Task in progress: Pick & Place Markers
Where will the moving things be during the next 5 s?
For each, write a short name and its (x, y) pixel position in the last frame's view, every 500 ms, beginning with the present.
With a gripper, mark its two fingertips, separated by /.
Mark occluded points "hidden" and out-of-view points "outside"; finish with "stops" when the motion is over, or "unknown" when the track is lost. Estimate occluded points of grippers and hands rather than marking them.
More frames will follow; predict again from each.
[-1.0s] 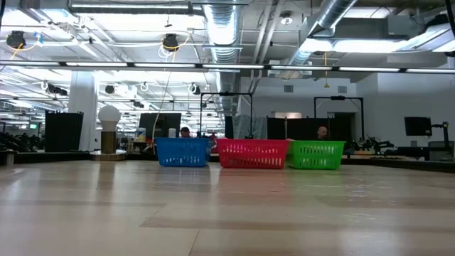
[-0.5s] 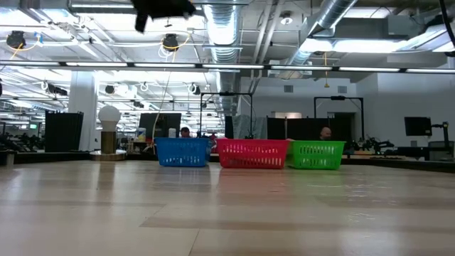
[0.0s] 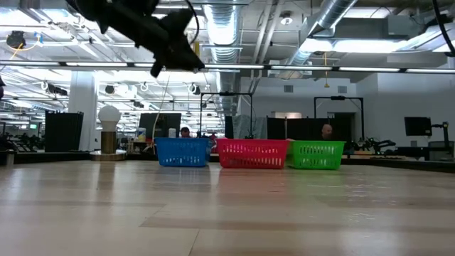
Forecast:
robot's left gripper: (201, 69)/(203, 67) (200, 116)/(202, 115) (201, 123)/(204, 120) (199, 120)/(203, 117) (192, 24)/(193, 18) outside outside outside outside outside (127, 10)/(122, 0)

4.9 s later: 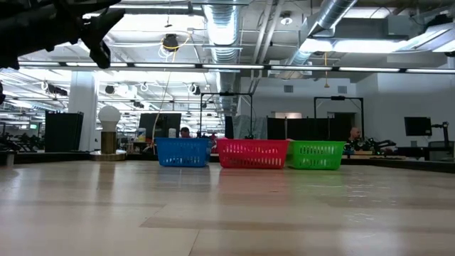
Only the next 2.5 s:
robot's left gripper: (128, 10)/(123, 1) (127, 10)/(122, 0) (128, 10)/(122, 1) (128, 10)/(122, 1) (127, 9)/outside outside
robot's right gripper: outside outside (375, 21)/(363, 37) (370, 44)/(357, 57) (369, 51)/(357, 64) (369, 51)/(357, 64)

